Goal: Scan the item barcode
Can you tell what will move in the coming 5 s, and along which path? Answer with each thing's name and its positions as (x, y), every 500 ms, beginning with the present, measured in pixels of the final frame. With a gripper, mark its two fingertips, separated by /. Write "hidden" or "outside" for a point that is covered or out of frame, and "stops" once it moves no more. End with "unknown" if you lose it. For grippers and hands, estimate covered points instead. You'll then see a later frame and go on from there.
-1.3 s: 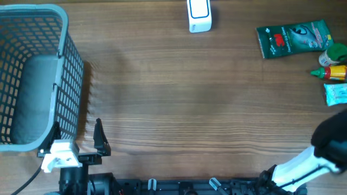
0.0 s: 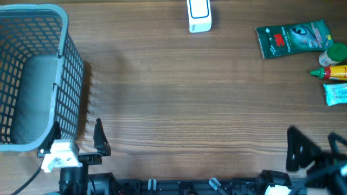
robot's left gripper: (60, 121)/(98, 119) (59, 121)/(98, 119) (60, 121)/(98, 119) (59, 121)/(98, 119) (59, 121)/(98, 119) (60, 121)/(99, 119) (79, 101)/(112, 102) (89, 101)/(119, 102) (90, 104)/(119, 103) stops
robot's right gripper: (293, 126)/(332, 132) (271, 108)/(305, 107) (257, 99)/(287, 96) (249, 100)/(277, 98) stops

